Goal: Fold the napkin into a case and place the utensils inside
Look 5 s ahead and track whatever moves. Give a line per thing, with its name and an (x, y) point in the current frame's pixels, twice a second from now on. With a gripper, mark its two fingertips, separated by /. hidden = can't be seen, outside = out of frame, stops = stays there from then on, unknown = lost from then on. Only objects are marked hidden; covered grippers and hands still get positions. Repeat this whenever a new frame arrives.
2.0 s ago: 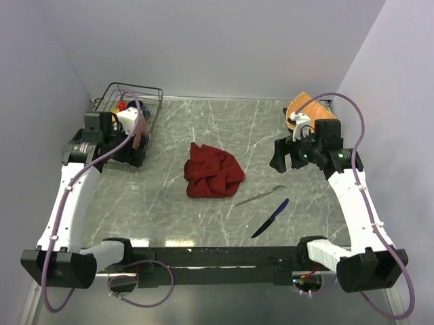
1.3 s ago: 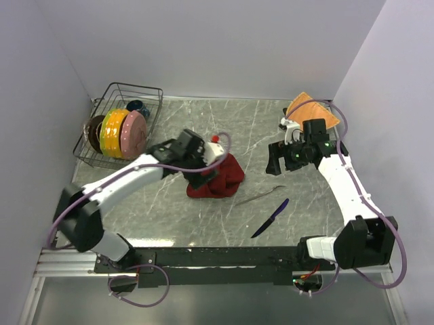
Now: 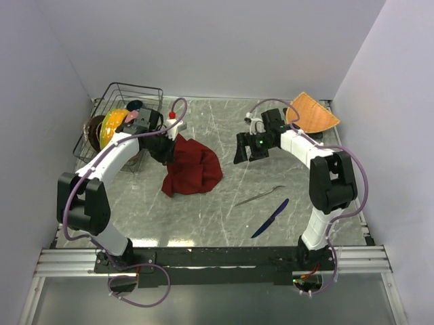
dark red cloth napkin: (192, 167) (193, 163) (194, 159) (193, 168) (193, 177) (194, 181) (197, 182) (204, 183) (213, 185) stops
robot's left gripper: (174, 162)/(174, 162) (188, 145)/(188, 145) (198, 119)/(198, 119) (201, 131)/(201, 131) (205, 140)/(205, 140) (207, 147)/(207, 147) (207, 149)/(207, 149) (181, 141)/(185, 149) (165, 175)/(168, 187) (163, 176)/(166, 187) (166, 181)/(168, 188)
robot's right gripper: (234, 162)/(248, 160) (209, 149)/(221, 147) (229, 132)/(242, 130) (232, 135)/(244, 126) (219, 140)/(226, 119) (220, 138)/(223, 124) (218, 142)/(219, 135) (234, 130)/(234, 130) (257, 146)/(257, 146) (260, 151)/(260, 151) (261, 151)/(261, 151)

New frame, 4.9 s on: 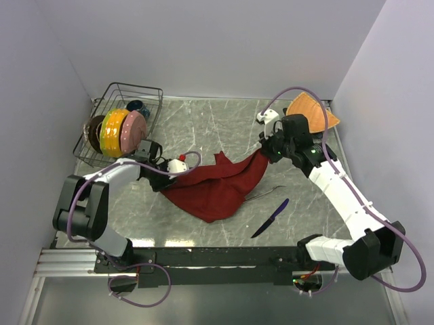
dark red cloth napkin: (214, 186) (213, 185) (219, 153) (239, 88) (233, 94) (232, 105) (229, 117) (222, 126) (215, 135) (213, 143) (214, 149)
robot's left gripper: (166, 179)/(168, 188) (167, 182)/(167, 182) (169, 114)/(169, 114) (160, 41)/(160, 41) (152, 70)/(152, 70) (150, 52)/(150, 52) (154, 31)/(154, 31) (156, 73)/(156, 73) (162, 167)/(162, 167) (161, 187)/(161, 187) (161, 193)/(161, 193)
robot's right gripper: (262, 151)/(262, 151) (261, 151)/(261, 151) (281, 112)/(281, 112) (311, 29)/(311, 29) (306, 67)/(306, 67) (318, 45)/(318, 45) (307, 24)/(307, 24) (292, 67)/(292, 67) (270, 144)/(270, 144) (269, 166)/(269, 166) (273, 180)/(273, 180)

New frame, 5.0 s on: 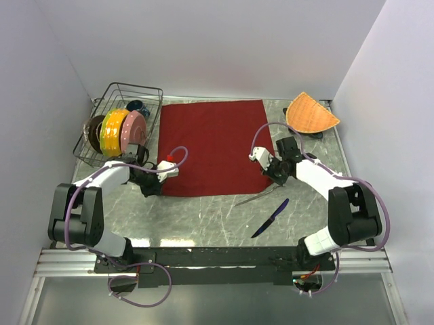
dark red cloth napkin: (214, 149) (214, 152) (216, 154) (220, 159) (223, 164) (225, 168) (225, 169) (217, 178) stops
robot's left gripper: (161, 193)/(161, 193) (160, 195)/(160, 195) (174, 206)/(174, 206) (186, 219)/(186, 219) (214, 229)/(213, 229) (186, 178)/(187, 185) (176, 175)/(178, 178) (170, 196)/(171, 199) (177, 147)/(184, 155) (190, 105)/(199, 110) (198, 109)/(207, 113)
robot's right gripper: (273, 180)/(273, 180) (275, 182)/(275, 182) (280, 170)/(280, 170) (289, 170)/(289, 170) (289, 152)/(289, 152) (295, 160)/(308, 151) (297, 163)/(312, 163) (288, 160)/(301, 164) (278, 146)/(292, 150) (288, 151)/(302, 155) (295, 162)/(308, 167)

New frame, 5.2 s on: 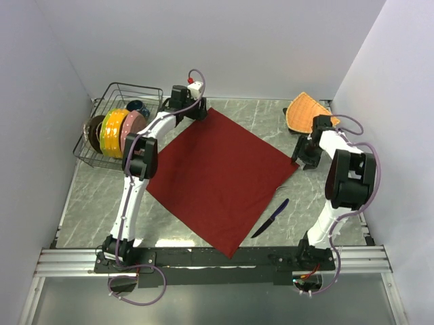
dark red cloth napkin: (217, 179) (217, 179) (215, 180) (210, 182) (201, 188) (202, 189) (208, 181) (216, 174) (225, 169) (220, 173) (216, 177)
blue knife: (271, 218) (271, 218) (271, 218) (271, 218) (271, 218) (271, 218) (271, 215) (276, 210) (288, 200) stops
robot's left gripper: (199, 111)/(208, 115) (204, 108)/(213, 112) (201, 112)/(211, 115) (163, 87)/(177, 89) (146, 130)/(158, 133) (163, 141)/(172, 145) (165, 143)/(174, 147) (164, 143)/(172, 147) (171, 159)/(177, 162) (169, 175)/(173, 178) (155, 163)/(161, 165)
robot's right gripper: (292, 164)/(304, 169) (289, 163)/(295, 166) (286, 160)/(286, 160) (242, 157)/(242, 157) (227, 204)/(227, 204) (233, 213)/(233, 213) (243, 206)/(243, 206) (270, 180)/(270, 180) (272, 167)/(272, 167) (258, 180)/(258, 180) (254, 193)/(254, 193)

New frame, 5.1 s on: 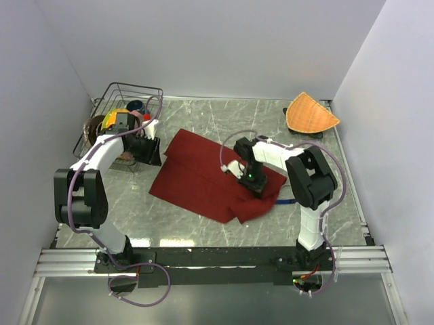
dark red cloth napkin: (215, 178) (217, 179) (218, 180) (220, 180) (222, 180) (222, 181) (222, 181) (223, 181) (224, 183) (224, 188) (225, 188)
blue knife: (288, 201) (289, 197) (290, 192) (292, 189) stops
robot's left gripper: (155, 162)/(161, 164) (157, 165)/(162, 168) (157, 164)/(162, 166) (162, 170)/(168, 175) (158, 164)/(164, 170) (163, 171)/(167, 176) (163, 176)/(166, 180) (163, 177)/(163, 177) (162, 180)/(162, 180) (164, 202)/(164, 202) (164, 204)/(164, 204)
robot's right gripper: (259, 199)/(259, 199) (286, 195)/(286, 195) (257, 175)/(257, 175) (268, 176)/(268, 176) (272, 169)/(272, 169) (272, 172)/(272, 172) (272, 172)/(272, 172) (272, 172)/(272, 172) (278, 178)/(278, 178) (282, 199)/(282, 199) (281, 202)/(281, 202)

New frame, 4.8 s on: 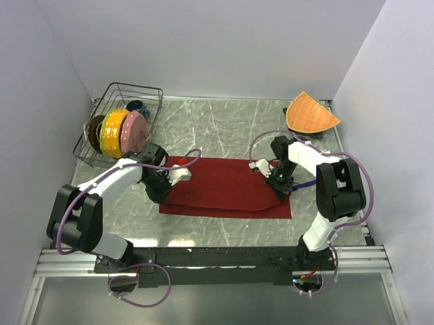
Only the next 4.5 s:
dark red cloth napkin: (224, 188) (225, 188) (225, 188) (217, 188) (214, 187) stops
robot's left gripper: (164, 203)/(164, 203) (160, 198)/(164, 206) (166, 191)/(169, 196) (155, 191)/(158, 194) (152, 189)/(156, 196) (153, 205)/(155, 213) (153, 204)/(156, 212) (155, 206)/(156, 212) (155, 207)/(156, 212) (155, 209)/(155, 209)
robot's right gripper: (281, 201)/(281, 201) (277, 199)/(281, 194) (274, 191)/(278, 188) (261, 186)/(265, 183) (269, 191)/(273, 187) (277, 210)/(280, 206) (273, 210)/(276, 205) (275, 207)/(275, 207) stops

